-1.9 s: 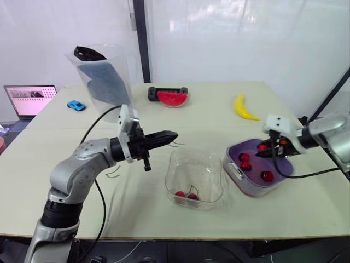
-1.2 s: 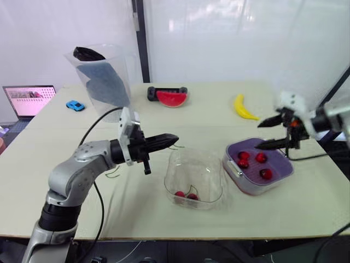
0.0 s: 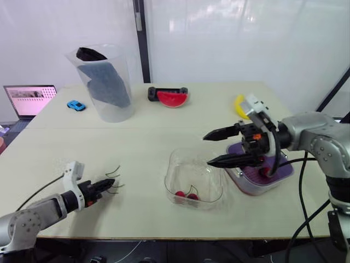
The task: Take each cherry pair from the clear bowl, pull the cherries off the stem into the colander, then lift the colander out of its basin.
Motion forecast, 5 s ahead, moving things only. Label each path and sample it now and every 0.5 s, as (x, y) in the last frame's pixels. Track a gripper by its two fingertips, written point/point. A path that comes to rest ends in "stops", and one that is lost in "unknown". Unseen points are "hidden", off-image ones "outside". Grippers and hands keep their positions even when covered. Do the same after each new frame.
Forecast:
red cherry: (180, 196) (180, 196) (180, 196) (180, 196) (180, 196) (180, 196) (183, 185) (182, 177) (179, 176) (179, 176) (182, 175)
dark red cherry: (192, 199) (192, 199) (192, 199) (192, 199) (192, 199) (192, 199) hidden hidden (190, 179) stops
red cherry: hidden hidden hidden hidden (240, 159) hidden hidden hidden hidden (233, 156) hidden
green forked cherry stem: (192, 190) (192, 190) (192, 190) (192, 190) (192, 190) (192, 190) hidden hidden (190, 170) (190, 170) (192, 169)
left gripper: (113, 179)/(115, 181) (104, 145)/(118, 153) (117, 148)/(127, 164) (129, 151)/(137, 175) (139, 154)/(144, 183) (136, 152)/(141, 182) (137, 151)/(141, 181) (138, 149)/(142, 178) (142, 146)/(146, 174) (144, 145)/(148, 173) (145, 144)/(148, 173)
right gripper: (203, 139)/(207, 163) (206, 138)/(206, 162) (200, 151)/(204, 175) (195, 165)/(203, 188) (190, 178)/(201, 199) (189, 189)/(198, 201) (188, 176)/(198, 190) (184, 164)/(197, 184) (184, 168)/(191, 182) (186, 174)/(185, 182) (189, 174)/(188, 180)

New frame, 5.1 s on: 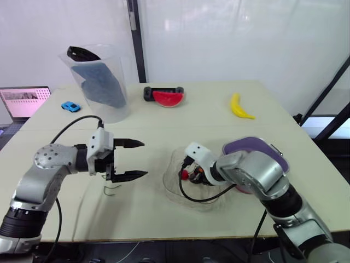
red cherry: (183, 175) (185, 170) (172, 142) (162, 141) (161, 139) (162, 136) (162, 137) (165, 138) stops
dark red cherry: (194, 178) (196, 170) (182, 142) (174, 137) (172, 135) (174, 131) (171, 134) (175, 135) (176, 137) (181, 146) (192, 161)
green forked cherry stem: (193, 168) (194, 163) (178, 131) (171, 127) (170, 125) (170, 122) (170, 123) (173, 124) (174, 125) (174, 129) (171, 129)
left gripper: (145, 144)/(148, 173) (145, 135)/(151, 159) (149, 108)/(157, 113) (161, 115)/(170, 125) (170, 118)/(174, 122) (173, 115)/(174, 117) (172, 115)/(173, 117) (176, 116)/(177, 117) stops
right gripper: (191, 174)/(190, 179) (193, 167)/(193, 172) (178, 136)/(178, 148) (170, 133)/(170, 143) (169, 129)/(168, 141) (172, 129)/(168, 151) (190, 120)/(177, 139) (178, 134)/(166, 144) (177, 133)/(170, 139) (181, 143)/(174, 149) (192, 157)/(187, 165)

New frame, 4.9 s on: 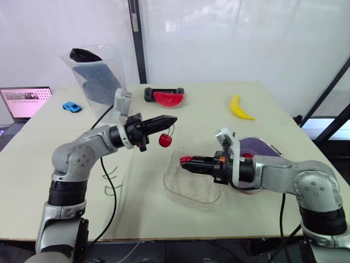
red cherry: (165, 140) (166, 141) (166, 141) (169, 139) (171, 137) hidden hidden (181, 153) (255, 136) (252, 164) (253, 167)
dark red cherry: (186, 162) (215, 160) (243, 159) hidden hidden hidden hidden hidden (249, 159) (249, 159) hidden
red cherry: (247, 158) (243, 158) (240, 159) (240, 159) hidden hidden hidden hidden (240, 159) (240, 159) hidden
green forked cherry stem: (171, 129) (171, 129) (172, 129) (175, 128) (177, 126) (178, 126) (178, 126) (177, 128) (159, 136) (152, 142) (128, 169)
left gripper: (176, 117)/(177, 119) (176, 117)/(177, 119) (177, 118)/(178, 119) (181, 115)/(182, 117) (183, 113)/(184, 115) (183, 113)/(184, 115) (183, 113)/(184, 115) (185, 114)/(186, 116) (166, 123)/(167, 125) (159, 130)/(160, 132) (136, 157)/(136, 159)
right gripper: (186, 158)/(181, 165) (217, 152)/(211, 164) (249, 145)/(241, 163) (203, 131)/(193, 147) (172, 127)/(161, 138) (166, 130)/(158, 136) (163, 133)/(159, 137) (171, 148)/(168, 153) (247, 134)/(243, 139) (253, 140)/(247, 156) (212, 133)/(215, 160)

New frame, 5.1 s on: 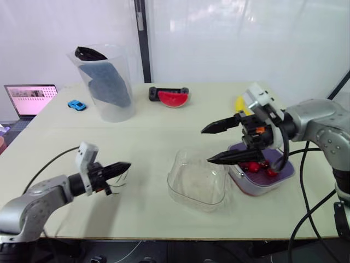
red cherry: (254, 167) (254, 167) (254, 167) (254, 167) (254, 167) hidden hidden hidden (260, 156) (265, 148) (264, 147)
dark red cherry: hidden (249, 159) hidden (249, 159) (249, 159) (249, 159) (249, 159) (249, 159) (254, 152) (260, 142) (259, 141)
red cherry: hidden (240, 159) hidden (240, 159) (240, 159) (240, 159) (240, 159) (240, 159) (245, 154) (251, 144) (249, 143)
red cherry: (244, 167) hidden (244, 167) (244, 167) (244, 167) (244, 167) (244, 167) (245, 165) (249, 159) (255, 149) (254, 148)
green forked cherry stem: (122, 175) (107, 191) (103, 191) stops
purple colander: (259, 164) (259, 164) (259, 164) (259, 164) (259, 164) (259, 164) (259, 164) (258, 162) (263, 156) (265, 146) (263, 145)
left gripper: (130, 163)/(131, 165) (114, 185)/(115, 186) (103, 159)/(117, 165) (156, 128)/(158, 150) (163, 127)/(165, 148) (164, 129)/(167, 150) (160, 132)/(166, 155) (161, 131)/(168, 153) (164, 131)/(169, 154) (166, 134)/(171, 157) (165, 134)/(169, 156)
right gripper: (201, 131)/(207, 160) (207, 140)/(212, 168) (211, 134)/(215, 161) (255, 139)/(248, 161) (273, 148)/(258, 168) (265, 158)/(253, 173) (242, 167)/(237, 175) (238, 169)/(235, 175) (245, 165)/(242, 171) (252, 156)/(248, 162) (250, 155)/(247, 161)

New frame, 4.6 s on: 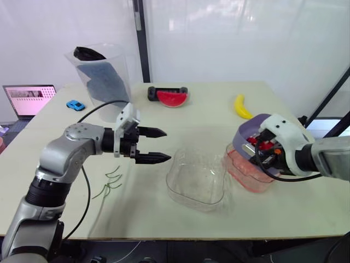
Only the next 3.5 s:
red cherry: (266, 146) (263, 147) (256, 148) (234, 144) (211, 140) (198, 138) stops
dark red cherry: (261, 140) (258, 141) (255, 142) hidden hidden hidden hidden (200, 130)
red cherry: (252, 141) (249, 143) (242, 143) (223, 140) (204, 136) (192, 134) stops
red cherry: (256, 147) (253, 148) (246, 148) (223, 145) (200, 142) (186, 140) stops
purple colander: (265, 144) (262, 145) (255, 145) (232, 140) (209, 135) (196, 132) stops
left gripper: (167, 134)/(171, 157) (164, 134)/(169, 156) (160, 134)/(165, 156) (146, 137)/(154, 158) (131, 141)/(142, 161) (122, 141)/(134, 160) (118, 136)/(131, 154) (116, 133)/(130, 150)
right gripper: (253, 154)/(249, 160) (250, 156)/(246, 162) (244, 156)/(240, 162) (225, 150)/(223, 156) (207, 144)/(206, 150) (213, 135)/(209, 143) (255, 120)/(245, 134) (281, 112)/(266, 129)

